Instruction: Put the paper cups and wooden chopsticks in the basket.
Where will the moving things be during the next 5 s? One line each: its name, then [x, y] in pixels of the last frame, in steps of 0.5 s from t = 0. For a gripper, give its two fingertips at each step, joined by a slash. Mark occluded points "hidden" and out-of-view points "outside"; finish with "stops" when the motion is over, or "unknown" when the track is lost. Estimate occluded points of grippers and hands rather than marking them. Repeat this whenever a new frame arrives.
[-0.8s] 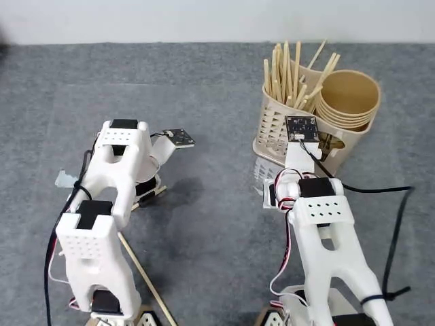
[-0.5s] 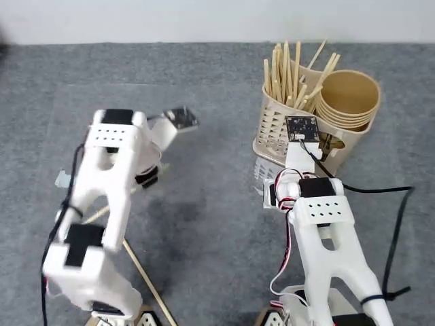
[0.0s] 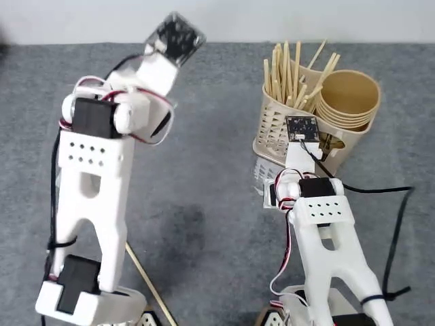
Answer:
wooden chopstick: hidden hidden [287, 58] [283, 71] [277, 93] stops
wooden chopstick: [149, 281] [149, 281] [149, 281] [149, 281] [149, 281] [149, 281] [149, 281] [149, 281] [147, 281] [138, 272] [127, 224]
left gripper: [147, 114]/[152, 119] [205, 78]/[212, 82] [264, 43]/[272, 45] [285, 36]/[294, 39] [222, 43]/[257, 54] [117, 134]/[154, 134] [114, 176]/[148, 176] [112, 219]/[142, 218] [114, 244]/[136, 243] [121, 233]/[129, 234] [121, 178]/[129, 178]

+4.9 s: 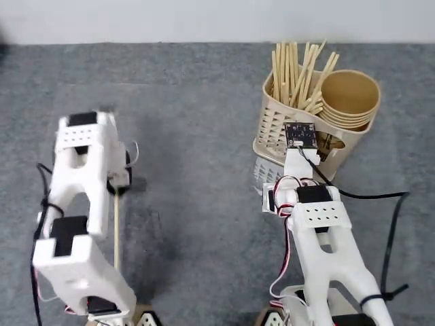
wooden chopstick: [117, 240] [168, 160] [209, 109] [234, 101] [259, 93] [269, 90] stops
left gripper: [113, 194]/[121, 194] [152, 115]/[159, 114] [181, 60]/[193, 56] [197, 38]/[220, 33] [213, 16]/[247, 9] [160, 39]/[179, 35] [89, 95]/[96, 95] [101, 142]/[107, 143] [125, 178]/[131, 178] [135, 195]/[140, 195] [136, 203]/[141, 203]
right gripper: [283, 180]/[290, 179] [283, 180]/[290, 179] [283, 180]/[290, 179] [283, 180]/[290, 179] [283, 180]/[290, 179] [284, 180]/[290, 179] [289, 186]/[295, 186] [291, 199]/[297, 199] [288, 211]/[293, 211] [285, 226]/[290, 226] [285, 234]/[290, 233]

